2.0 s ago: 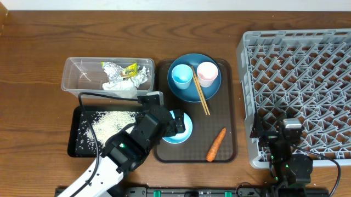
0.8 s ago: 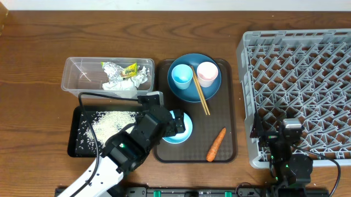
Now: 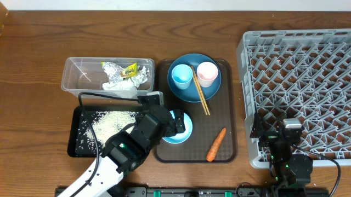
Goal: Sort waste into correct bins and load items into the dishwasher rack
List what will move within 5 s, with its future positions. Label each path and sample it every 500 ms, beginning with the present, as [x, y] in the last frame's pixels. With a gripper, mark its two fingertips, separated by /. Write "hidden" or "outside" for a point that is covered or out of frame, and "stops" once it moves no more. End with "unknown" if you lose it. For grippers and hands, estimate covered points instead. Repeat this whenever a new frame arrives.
left gripper: [149, 104]/[178, 112] [149, 104]/[178, 112] [149, 104]/[178, 112] [149, 104]/[178, 112] [149, 104]/[178, 112] [149, 104]/[178, 112] [149, 104]/[178, 112] [149, 104]/[178, 112] [149, 104]/[178, 112] [141, 103]/[170, 109] [98, 113]/[125, 102]

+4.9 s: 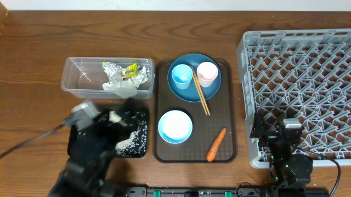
left gripper: [102, 109]/[131, 99] [82, 130]/[104, 114] [87, 134]/[107, 118] [93, 116]/[110, 105] [94, 109]/[112, 102] [93, 115]/[122, 106] [92, 118]/[127, 109] [92, 118]/[127, 109] [92, 118]/[127, 109] [93, 115]/[125, 109] [93, 113]/[125, 110]

